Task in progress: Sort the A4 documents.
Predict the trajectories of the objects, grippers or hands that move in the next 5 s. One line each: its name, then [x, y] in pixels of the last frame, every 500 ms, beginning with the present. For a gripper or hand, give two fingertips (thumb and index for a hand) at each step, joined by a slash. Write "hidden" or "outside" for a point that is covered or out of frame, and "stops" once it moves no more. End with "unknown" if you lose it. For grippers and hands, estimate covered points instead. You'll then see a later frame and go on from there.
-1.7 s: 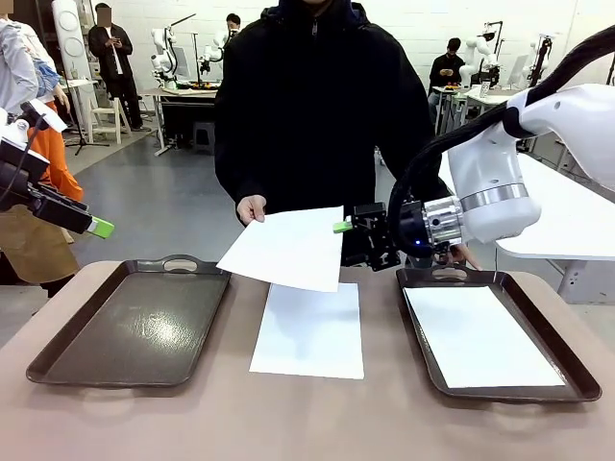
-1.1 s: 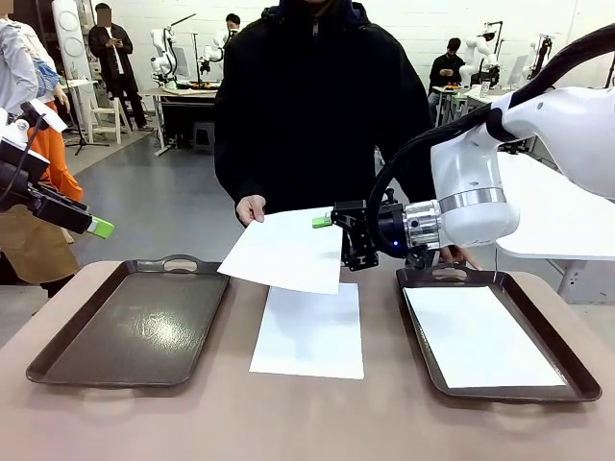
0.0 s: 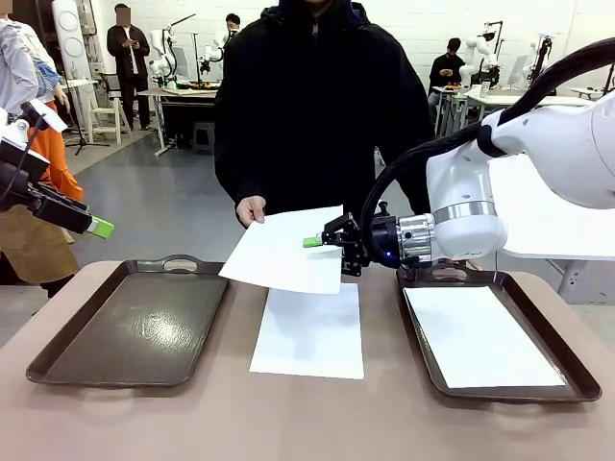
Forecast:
white A4 sheet: [289, 251] [289, 250] [290, 256] [303, 263] [302, 266] [302, 266] [314, 263] [388, 272] [426, 289] [452, 307] [478, 325]
hand on the left: [261, 222]/[253, 229] [261, 222]/[252, 229] [259, 230]/[253, 238] [256, 256]/[248, 262] [254, 261]/[244, 267] stops
robot's right gripper: [306, 256]/[304, 246] [307, 253]/[306, 249] [307, 249]/[307, 249] [307, 250]/[307, 250] [307, 249]/[307, 249] [307, 249]/[307, 249] [312, 246]/[312, 246] [402, 257]/[402, 257] [453, 281]/[453, 281] [474, 312]/[474, 312] [499, 316]/[498, 316]

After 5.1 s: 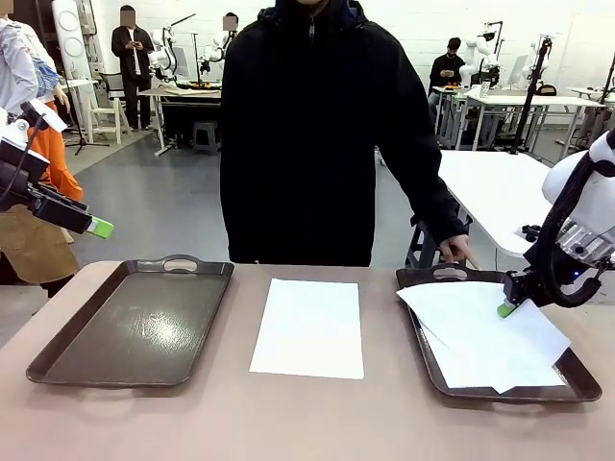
white A4 sheet: [483, 328] [476, 310] [473, 311] [477, 324] [476, 324] [478, 328] [479, 331] [480, 334] stops
hand on the right: [450, 260]/[480, 269] [450, 260]/[480, 269] [450, 260]/[479, 269] [450, 260]/[477, 267] [450, 260]/[477, 267] [450, 260]/[479, 267] [433, 260]/[457, 265] [412, 259]/[428, 263] [391, 258]/[400, 260] [384, 260]/[391, 262] [376, 262]/[383, 265]
robot's right gripper: [501, 316]/[501, 316] [491, 306]/[491, 306] [479, 297]/[479, 296] [491, 321]/[491, 321] [489, 319]/[488, 318] [494, 331]/[494, 331] [496, 332]/[485, 327] [523, 331]/[495, 321] [539, 330]/[502, 317] stops

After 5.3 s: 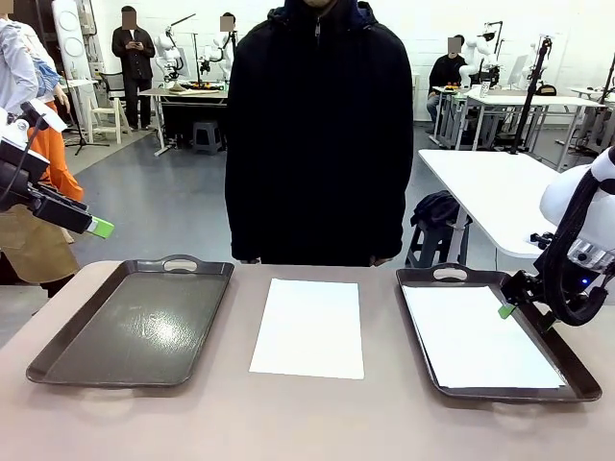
white A4 sheet: [310, 327] [310, 327] [310, 327] [310, 327] [310, 327] [310, 327] [310, 327] [311, 328] [312, 327] [312, 326] [307, 273]
hand on the left: [257, 261]/[248, 268] [257, 261]/[248, 268] [257, 261]/[248, 268] [257, 262]/[249, 268] [258, 262]/[250, 269] [259, 263]/[251, 269] [266, 272]/[258, 282] [277, 278]/[269, 284] [276, 279]/[269, 283] [272, 279]/[265, 283] [267, 245]/[258, 249]
hand on the right: [372, 263]/[378, 266] [372, 263]/[378, 266] [372, 263]/[378, 266] [371, 263]/[377, 267] [371, 264]/[376, 267] [370, 264]/[375, 268] [362, 265]/[368, 279] [354, 269]/[364, 288] [352, 269]/[360, 288] [351, 269]/[357, 286] [336, 241]/[347, 251]
robot's right gripper: [540, 329]/[502, 316] [541, 291]/[505, 284] [513, 190]/[490, 197] [499, 227]/[496, 230] [507, 223]/[503, 226] stops

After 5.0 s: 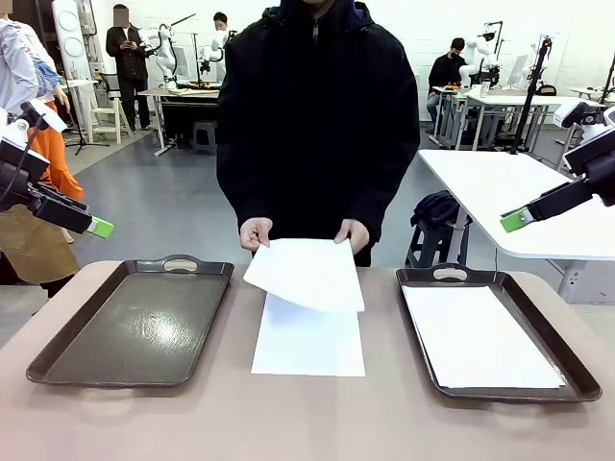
white A4 sheet: [307, 273] [295, 244] [291, 247] [296, 243] stops
hand on the left: [267, 245]/[258, 249] [268, 226]/[258, 232] [278, 224]/[266, 229] stops
hand on the right: [336, 241]/[347, 251] [337, 226]/[346, 234] [339, 228]/[348, 235] [340, 225]/[350, 233] [340, 223]/[349, 232] [339, 222]/[349, 231] [339, 222]/[349, 230] [340, 222]/[349, 230] [341, 222]/[350, 230] [358, 227]/[372, 239] [400, 240]/[424, 261]

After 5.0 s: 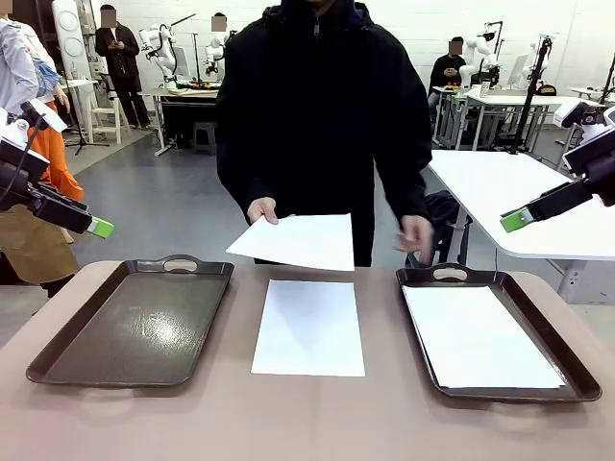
white A4 sheet: [299, 241] [290, 238] [289, 239] [287, 239] [287, 239] [288, 239] [290, 236] stops
hand on the right: [400, 240]/[424, 261] [471, 256]/[499, 270] [471, 258]/[498, 272] [472, 261]/[498, 275] [472, 262]/[498, 277] [473, 262]/[499, 276] [469, 260]/[496, 274] [456, 259]/[484, 272] [445, 258]/[476, 270] [443, 259]/[476, 272] [435, 261]/[472, 275]
robot's right gripper: [508, 223]/[502, 226] [508, 223]/[502, 226] [508, 223]/[502, 226] [508, 223]/[502, 226] [479, 238]/[472, 234] [405, 236]/[398, 215] [360, 247]/[354, 214] [341, 250]/[333, 215] [326, 244]/[318, 209] [321, 238]/[317, 220] [318, 231]/[317, 229]

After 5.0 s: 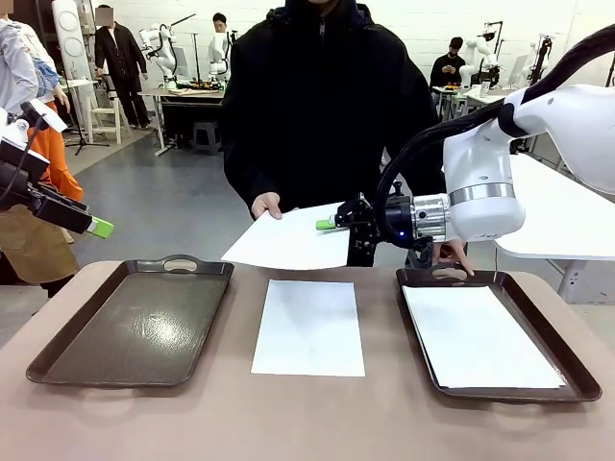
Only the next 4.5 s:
white A4 sheet: [294, 238] [300, 238] [303, 257] [305, 267] [308, 268] [342, 269] [414, 268] [452, 293] [489, 319] [490, 323]
hand on the left: [280, 218]/[268, 223] [280, 217]/[268, 223] [272, 227]/[265, 233] [264, 243]/[257, 250] [256, 259]/[248, 265] stops
robot's right gripper: [318, 231]/[317, 229] [322, 229]/[322, 229] [326, 237]/[326, 237] [324, 233]/[324, 233] [324, 233]/[324, 233] [349, 232]/[349, 232] [419, 235]/[419, 235] [465, 263]/[464, 263] [488, 287]/[488, 286] [497, 308]/[497, 307]

